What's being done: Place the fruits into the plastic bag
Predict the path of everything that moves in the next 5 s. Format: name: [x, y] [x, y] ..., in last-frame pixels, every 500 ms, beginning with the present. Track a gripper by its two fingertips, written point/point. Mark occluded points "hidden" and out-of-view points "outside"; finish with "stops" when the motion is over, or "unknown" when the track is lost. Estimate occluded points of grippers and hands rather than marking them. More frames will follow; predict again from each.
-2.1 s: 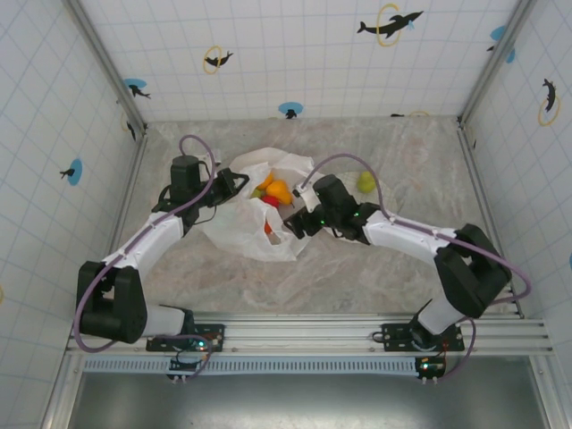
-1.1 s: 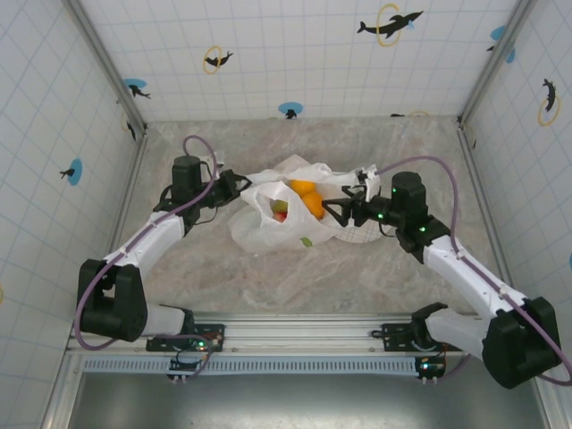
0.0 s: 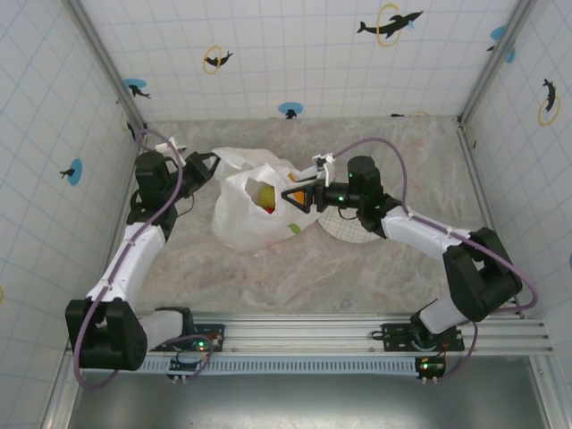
white plastic bag: [262, 200] [269, 201] [276, 202] [281, 203] [281, 203] [281, 203] [281, 203] [281, 203] [279, 203] [275, 203] [273, 203]
green pear: hidden hidden hidden [366, 182] hidden [366, 182] hidden hidden [349, 170] [317, 194] [308, 201]
robot's left gripper: [220, 154]/[220, 154] [238, 163]/[238, 163] [249, 173]/[249, 173] stops
robot's right gripper: [283, 194]/[296, 185] [305, 215]/[322, 207] [336, 213]/[352, 201] [371, 182]/[398, 185] [355, 182]/[384, 179] [353, 178]/[379, 174] [356, 182]/[375, 177] [364, 181]/[383, 178] [339, 167]/[358, 160] [301, 210]/[314, 195] [306, 204]/[321, 194]

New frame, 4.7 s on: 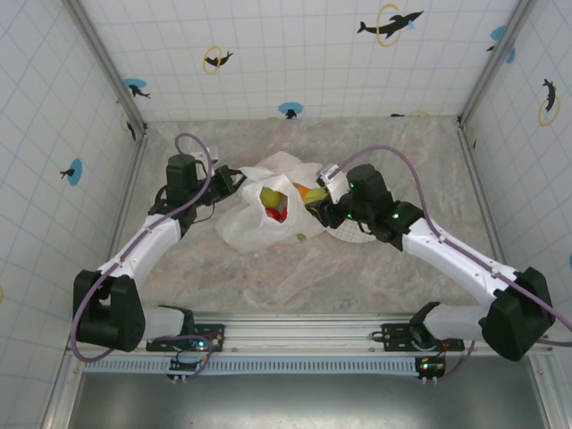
white plastic bag: [273, 203] [272, 204] [271, 203] [271, 203] [271, 203] [270, 204] [272, 203] [276, 203] [276, 202] [276, 197] [277, 184]
green pear: [316, 198] [302, 203] [288, 208] [281, 215] [280, 221] [280, 224] [281, 223] [281, 222] [281, 221] [281, 221] hidden
orange fruit: [301, 195] [297, 194] [291, 191] [288, 189] [292, 191] [298, 194] [303, 198] [303, 200] [302, 201] [300, 195] [292, 176]
orange fruit: hidden [283, 186] [281, 185] [280, 183] [281, 183] [283, 184] [283, 183] [283, 183] [283, 183] [285, 179] [290, 168]
red apple: [273, 214] [272, 215] [271, 217] [270, 217] [271, 216] [271, 215] [271, 214] [271, 214] [271, 214] [276, 208] [290, 192]
robot's left gripper: [246, 174]/[246, 174] [247, 175]/[247, 175] [248, 175]/[248, 175] [248, 175]/[248, 175] [248, 175]/[248, 175] [248, 175]/[248, 175] [247, 175]/[247, 175] [247, 175]/[247, 175] [246, 175]/[246, 175] [241, 173]/[241, 173] [233, 159]/[233, 159]
robot's right gripper: [307, 207]/[321, 193] [298, 207]/[314, 198] [267, 209]/[281, 202] [262, 206]/[279, 198] [264, 204]/[284, 196] [282, 202]/[302, 190] [308, 209]/[328, 191] [324, 192]/[347, 175] [334, 187]/[355, 182] [323, 172]/[325, 172] [315, 125]/[315, 125]

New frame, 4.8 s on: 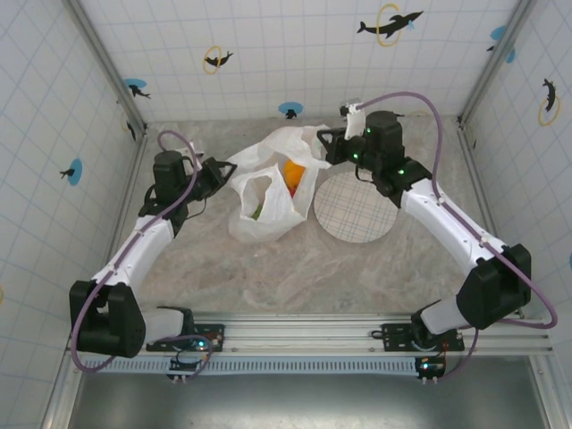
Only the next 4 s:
white plastic bag: [276, 183] [279, 185] [287, 184] [295, 183] [299, 182] stops
green pear: [260, 212] [279, 187] [289, 184] [293, 186] hidden hidden hidden hidden hidden
orange fruit: [293, 176] [290, 175] [299, 177] [307, 179] stops
red apple: [290, 192] hidden hidden [306, 193] stops
robot's left gripper: [235, 165]/[235, 165] [231, 153]/[231, 153] [225, 154]/[231, 145] [192, 170]/[210, 156] [171, 213]/[193, 195] [165, 225]/[194, 214] [166, 218]/[197, 209] [168, 229]/[199, 223] [168, 227]/[198, 221]
robot's right gripper: [318, 134]/[319, 133] [314, 136]/[316, 136] [312, 130]/[328, 129] [357, 132]/[388, 131] [403, 187]/[436, 195] [404, 225]/[435, 232] [401, 219]/[432, 224] stops

